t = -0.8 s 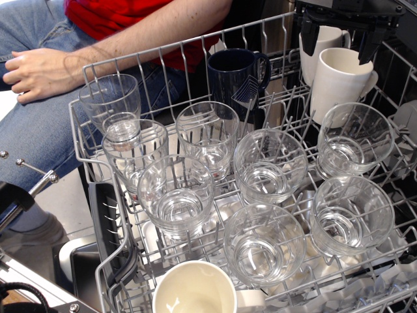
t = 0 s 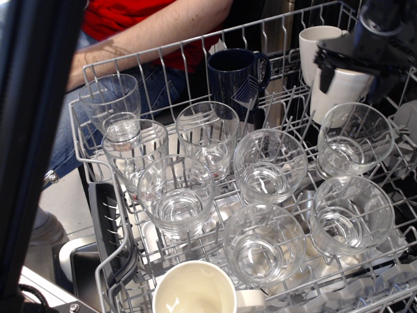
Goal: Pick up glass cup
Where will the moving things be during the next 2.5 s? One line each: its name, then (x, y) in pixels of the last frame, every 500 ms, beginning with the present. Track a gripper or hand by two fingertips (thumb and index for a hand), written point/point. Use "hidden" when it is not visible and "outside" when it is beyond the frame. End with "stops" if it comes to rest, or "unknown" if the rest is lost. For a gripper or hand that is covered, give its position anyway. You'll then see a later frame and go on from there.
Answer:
black robot gripper: (324, 92)/(371, 103) (318, 104)/(362, 114) (311, 115)/(354, 124) (308, 126)/(346, 133) (314, 132)/(342, 134) (320, 136)/(339, 136)
human hand on the left: outside outside outside (55, 8)/(47, 13) (51, 4)/(42, 8) (47, 0)/(38, 4)

